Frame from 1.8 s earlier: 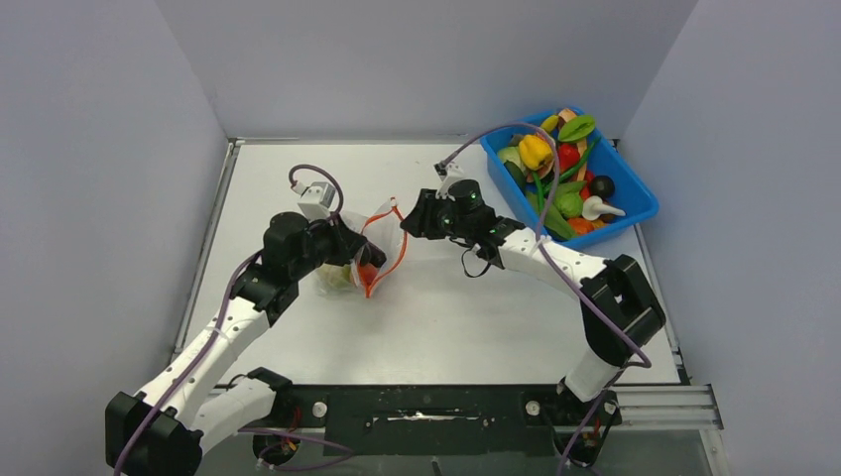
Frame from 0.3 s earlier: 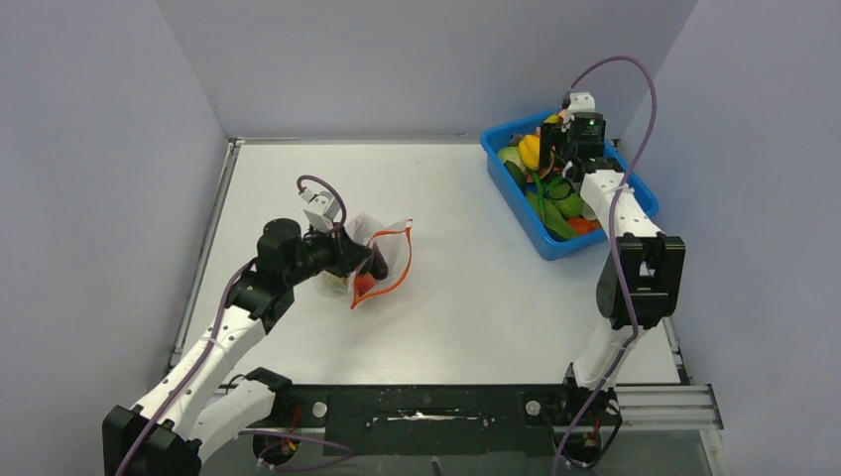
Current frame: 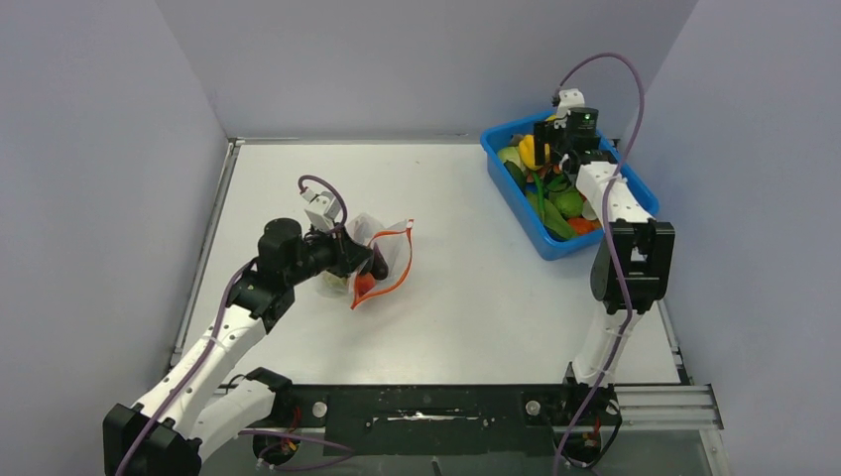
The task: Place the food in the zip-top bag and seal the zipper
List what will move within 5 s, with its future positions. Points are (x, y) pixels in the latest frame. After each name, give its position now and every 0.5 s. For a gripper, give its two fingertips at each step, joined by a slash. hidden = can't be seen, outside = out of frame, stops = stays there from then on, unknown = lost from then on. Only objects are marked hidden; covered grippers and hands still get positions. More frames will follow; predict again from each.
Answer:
yellow bell pepper: (535, 151) (535, 151) hidden hidden hidden hidden hidden (492, 198) (446, 213) (406, 232) (389, 251)
robot's right gripper: (543, 151)/(575, 147) (531, 150)/(561, 138) (519, 162)/(546, 142) (527, 162)/(547, 144) (531, 162)/(549, 146) (537, 170)/(558, 156) (519, 170)/(545, 160) (482, 205)/(509, 197) (439, 224)/(459, 216) (402, 241)/(418, 236) (384, 254)/(401, 250)

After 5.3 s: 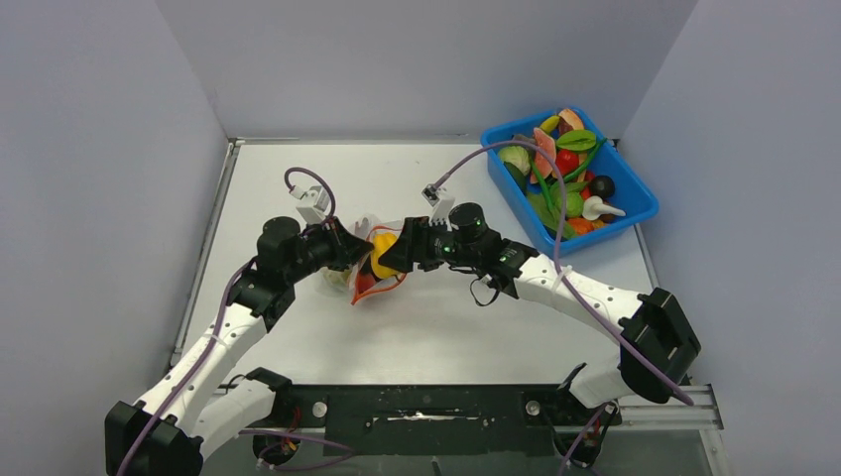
yellow bell pepper: (385, 255) (385, 245) (386, 245) (388, 256) (390, 259) (391, 259) (394, 253) (401, 237) (397, 231) (387, 232) (384, 233)
robot's left gripper: (372, 244)/(372, 244) (372, 244)/(372, 244) (372, 244)/(372, 244) (372, 244)/(372, 244) (373, 244)/(373, 244) (373, 244)/(373, 244) (372, 243)/(372, 243) (361, 221)/(361, 221) (354, 223)/(354, 223) (350, 219)/(350, 219) (364, 236)/(364, 236)
robot's right gripper: (383, 259)/(401, 255) (381, 245)/(401, 244) (380, 239)/(404, 240) (388, 233)/(412, 232) (418, 253)/(430, 253) (410, 267)/(418, 268) (414, 268)/(414, 268) (397, 234)/(397, 234) (400, 232)/(400, 232) (407, 230)/(407, 230) (421, 234)/(434, 233)

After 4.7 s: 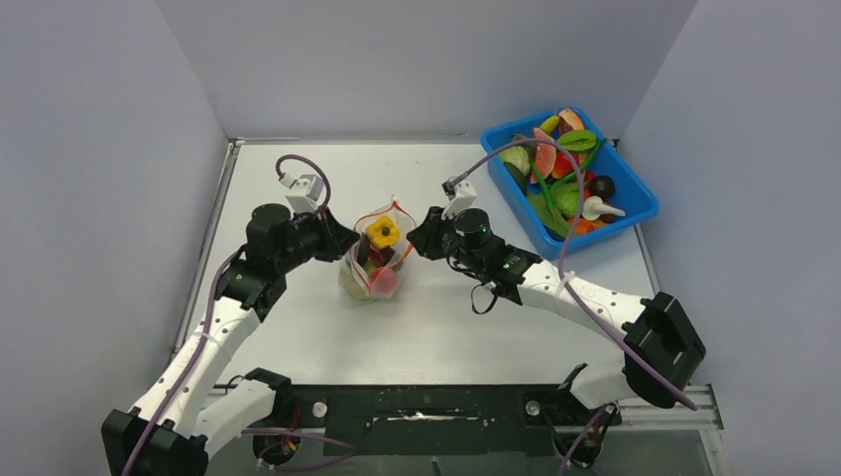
robot's right gripper: (411, 234)/(414, 234) (430, 224)/(448, 222) (495, 187)/(520, 188) (562, 182)/(586, 188) (572, 197)/(600, 203) (567, 195)/(593, 201) (561, 198)/(588, 203) (561, 201)/(584, 206) (567, 199)/(590, 204) (569, 191)/(594, 195) (547, 188)/(573, 190)

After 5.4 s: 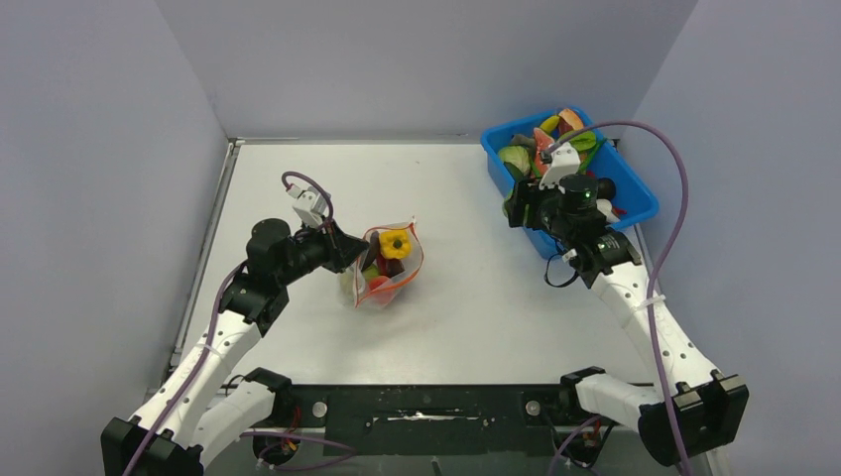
clear zip-top bag with orange zipper: (381, 266) (381, 266) (381, 266) (379, 267) (379, 268) (381, 273) (385, 291) (388, 301) (389, 304) (389, 300) (403, 289)
yellow bell pepper: (394, 245) (394, 245) (394, 245) hidden hidden (398, 253) (413, 282) (420, 295) (420, 297) (419, 295) (429, 296)
round light-green vegetable: (519, 206) (450, 231) (393, 252) (387, 257) (388, 263) (393, 274) (392, 299) (395, 313) (397, 314) (399, 309) (403, 287)
robot's left gripper: (368, 242)/(368, 242) (369, 242)/(369, 242) (369, 242)/(369, 242) (369, 242)/(369, 242) (369, 241)/(369, 241) (371, 244)/(371, 244) (375, 254)/(375, 254) (385, 266)/(385, 266) (387, 268)/(387, 268) (387, 266)/(388, 269) (399, 257)/(403, 278)
robot's right gripper: (510, 204)/(535, 200) (437, 222)/(458, 211) (388, 257)/(408, 242) (378, 253)/(399, 239) (378, 257)/(403, 239) (393, 263)/(412, 238) (433, 274)/(441, 252) (442, 290)/(444, 266) (426, 314)/(423, 288) (426, 295)/(426, 293) (425, 268)/(426, 265)

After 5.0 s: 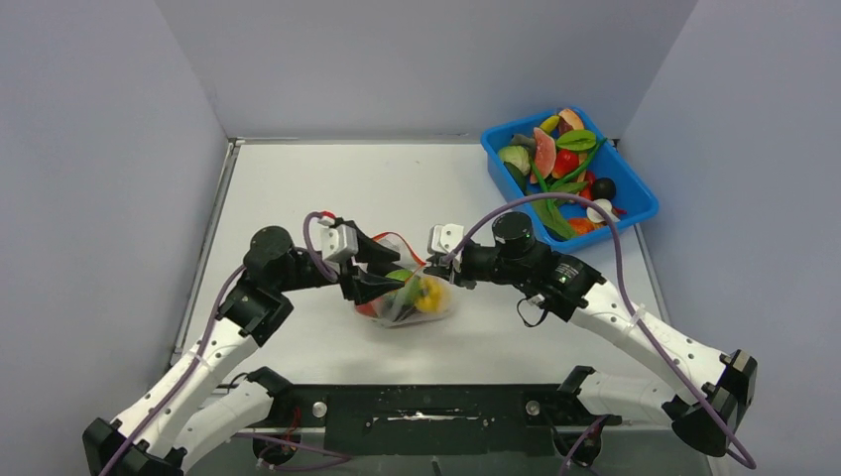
yellow bell pepper: (430, 296) (435, 304) (433, 307) (432, 313) (431, 312) stops
round light-green vegetable: (403, 285) (409, 291) (413, 299) stops
robot's left gripper: (401, 259)/(405, 280) (421, 265)/(424, 289) (420, 259)/(423, 284) (422, 261)/(424, 286) (422, 262)/(423, 288) (422, 276)/(422, 280) (422, 280)/(422, 280) (421, 283)/(421, 283) (424, 271)/(425, 284) (428, 272)/(428, 284) (428, 279)/(428, 281)
robot's right gripper: (425, 267)/(425, 265) (427, 273)/(427, 270) (427, 279)/(427, 276) (428, 284)/(428, 281) (428, 283)/(428, 281) (429, 282)/(429, 280) (433, 299)/(435, 285) (427, 279)/(427, 279) stops

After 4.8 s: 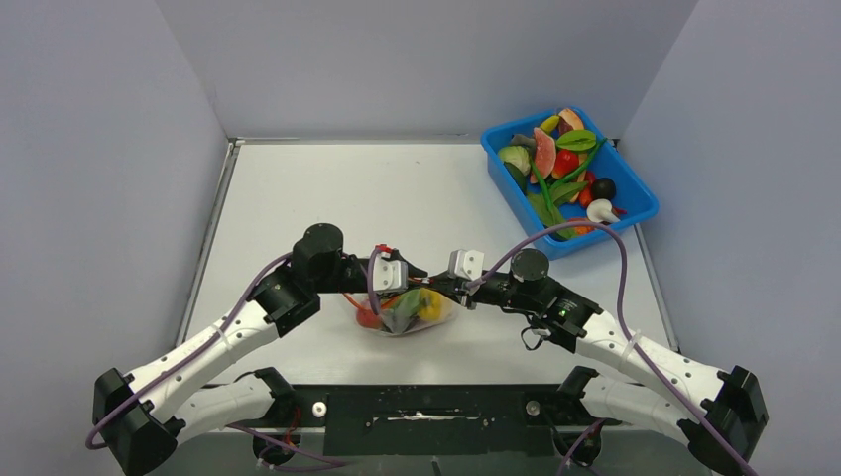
robot's left gripper: (428, 277)/(428, 282) (428, 279)/(428, 281) (425, 280)/(426, 282) (420, 280)/(420, 282) (419, 283)/(419, 285) (418, 283)/(419, 285) (418, 280)/(418, 282) (409, 277)/(409, 279) stops
robot's right gripper: (424, 282)/(424, 282) (425, 282)/(425, 282) (427, 281)/(427, 281) (431, 280)/(431, 279) (424, 286)/(426, 276) (423, 282)/(424, 281) (428, 279)/(428, 279) (438, 273)/(438, 273) (426, 275)/(428, 265) (417, 277)/(418, 273) (426, 269)/(426, 269)

